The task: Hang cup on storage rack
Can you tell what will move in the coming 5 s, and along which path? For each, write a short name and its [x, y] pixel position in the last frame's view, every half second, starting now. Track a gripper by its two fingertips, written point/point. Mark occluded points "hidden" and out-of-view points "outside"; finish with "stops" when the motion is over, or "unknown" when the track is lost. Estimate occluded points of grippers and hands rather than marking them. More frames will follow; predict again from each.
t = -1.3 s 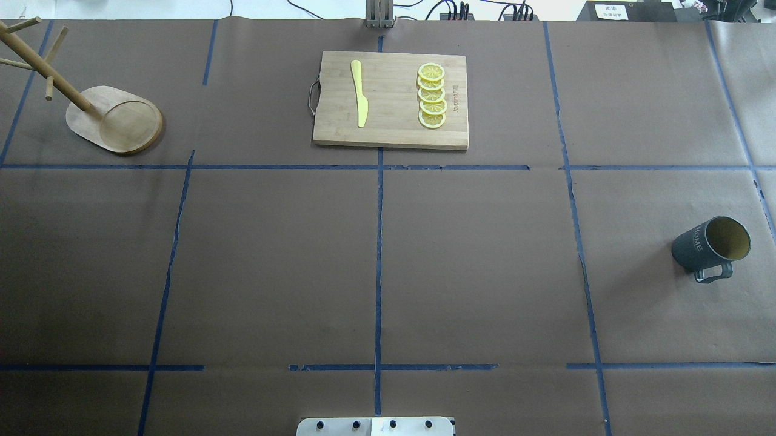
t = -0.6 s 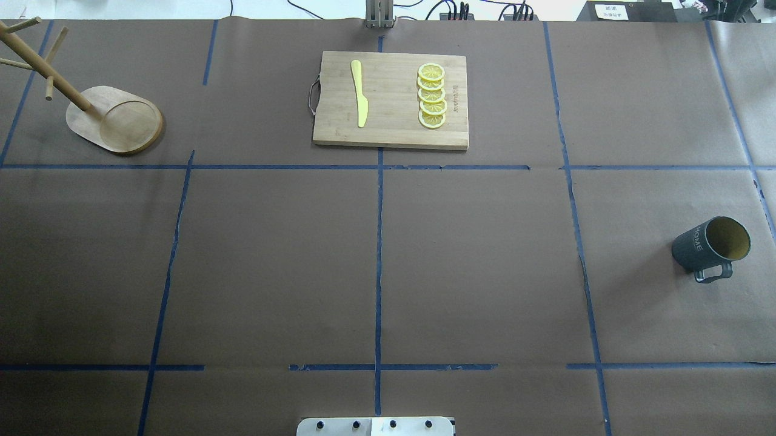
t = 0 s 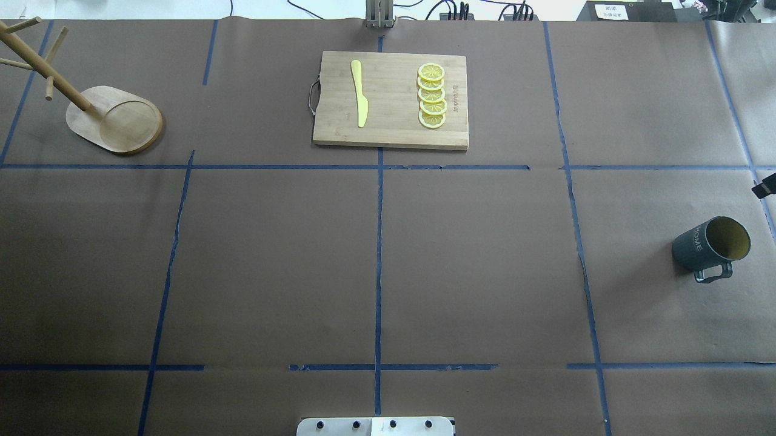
dark teal mug: [711, 247] [711, 246] [711, 245] [712, 245] [706, 237] [674, 209] [606, 183] [512, 179] [470, 185] [452, 186] [448, 192]
robot's right gripper: [758, 194]/outside [723, 207]/[759, 191] [714, 229]/[748, 212] [715, 233]/[732, 224] [721, 230]/[722, 229] [698, 205]/[699, 204] [620, 172]/[622, 171] [524, 175]/[527, 175] [472, 202]/[474, 202] [475, 186]/[477, 186] [469, 188]/[471, 189]

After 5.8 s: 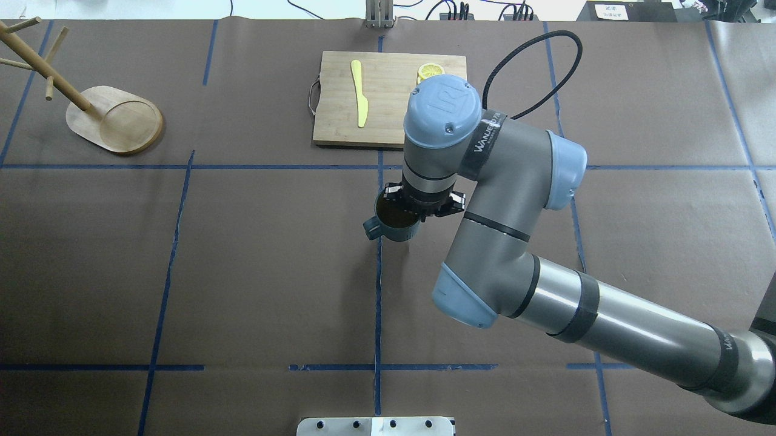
dark teal mug: [395, 214] [377, 226] [377, 232] stops
robot's left gripper: outside outside outside outside outside outside outside outside [18, 79]/[69, 87] [165, 104]/[199, 127] [225, 127]/[250, 158]
robot's right gripper: [419, 218]/[421, 218] [395, 231]/[397, 231] [395, 236]/[398, 236] [381, 229]/[406, 233] [386, 196]/[438, 204] [422, 146]/[477, 154] [491, 125]/[545, 129] [577, 122]/[630, 118] [680, 135]/[731, 126] outside outside

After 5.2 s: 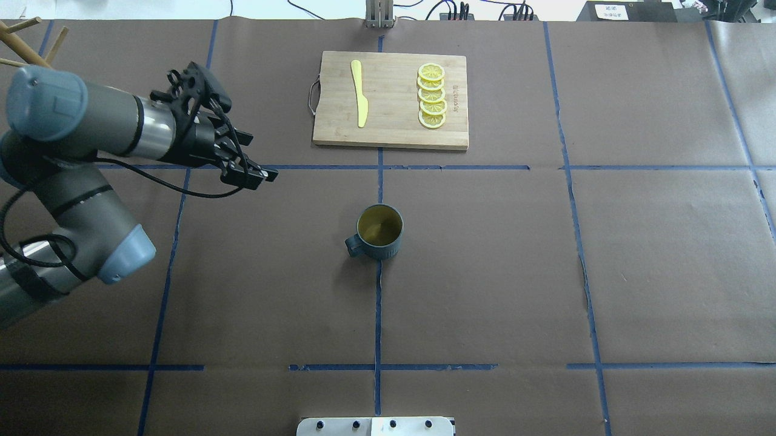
dark teal mug: [377, 233] [377, 233] [377, 233] [377, 233] [377, 233] [382, 231] [390, 227] [379, 187] [340, 131] [280, 81] [220, 32]
robot's left gripper: [243, 139]/[266, 172] [296, 192]/[319, 228] [320, 232]/[343, 269] [335, 241]/[359, 278] [345, 234]/[370, 269] [356, 239]/[372, 262] [369, 244]/[375, 252] [367, 217]/[374, 222] [314, 149]/[322, 149] [237, 79]/[244, 72] [207, 52]/[211, 40]

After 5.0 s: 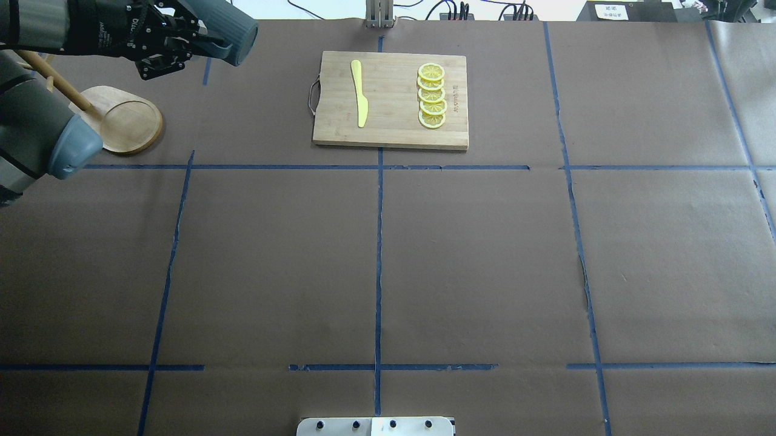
dark teal mug: [218, 30] [174, 26] [130, 22] [86, 18] [66, 24] [54, 29] [45, 33] [40, 28] [42, 29] [46, 39] [46, 39]
robot's left gripper: [206, 53]/[209, 41] [166, 63]/[167, 52] [118, 37]/[115, 23] [80, 24]/[75, 10] [62, 33]/[57, 20] [47, 35]/[42, 22] [41, 42]/[35, 29] [37, 45]/[32, 32] [36, 55]/[24, 28] [30, 69]/[4, 13] [10, 85]/outside

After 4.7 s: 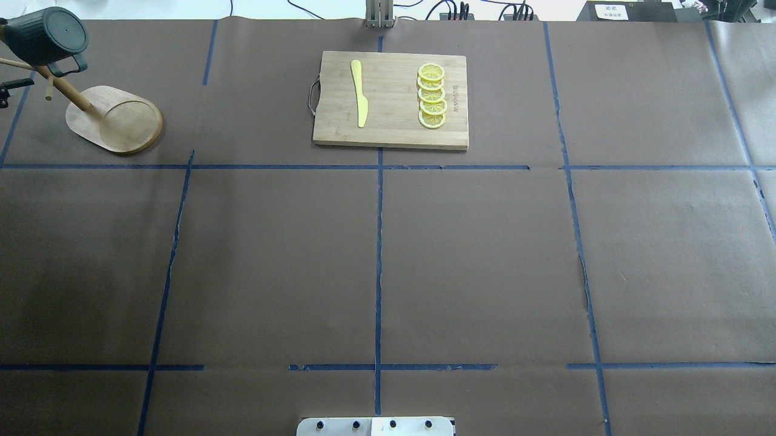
robot's left gripper: [22, 75]/outside [0, 95]/outside outside outside outside outside outside outside outside outside outside

